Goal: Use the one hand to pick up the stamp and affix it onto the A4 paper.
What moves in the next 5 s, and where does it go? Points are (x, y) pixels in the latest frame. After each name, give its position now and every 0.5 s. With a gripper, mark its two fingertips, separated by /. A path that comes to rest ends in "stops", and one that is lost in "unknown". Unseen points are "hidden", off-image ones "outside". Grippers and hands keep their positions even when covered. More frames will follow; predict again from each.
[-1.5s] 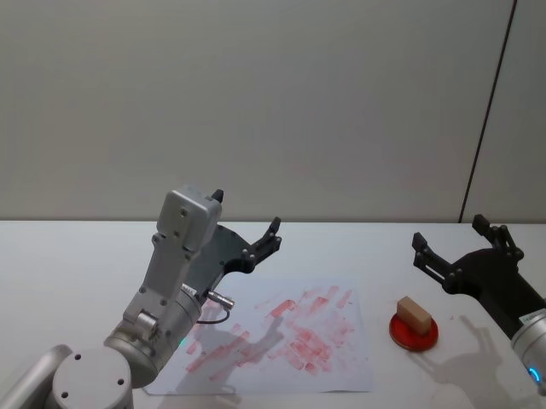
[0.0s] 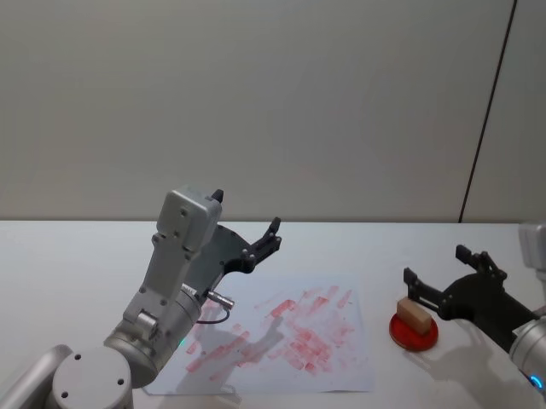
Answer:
wooden block stamp: (414, 315) (414, 315) (414, 315) (414, 315) (410, 311) (393, 305) (366, 297) (344, 293) (339, 302) (337, 304) (355, 296)
robot's right gripper: (409, 274)/(458, 252) (403, 298)/(447, 272) (398, 318)/(440, 291) (400, 322)/(427, 304) (405, 315)/(415, 308) (391, 298)/(401, 292) (355, 288)/(364, 281) (339, 295)/(347, 288) (335, 303)/(343, 296) (333, 307)/(342, 300) (336, 297)/(345, 290)

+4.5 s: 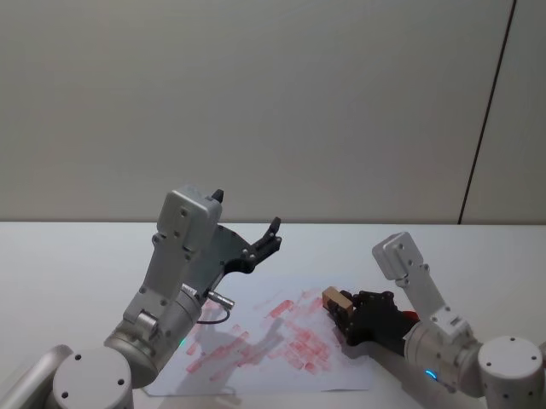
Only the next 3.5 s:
wooden block stamp: (337, 304) (355, 296) (372, 288) (390, 280) (402, 296) (410, 307) (411, 312) (412, 318)
robot's right gripper: (333, 307)/(342, 300) (336, 297)/(345, 290) (360, 267)/(369, 261) (385, 280)/(395, 274) (400, 298)/(409, 292) (409, 313)/(418, 307) (407, 327)/(422, 316) (394, 303)/(430, 281)

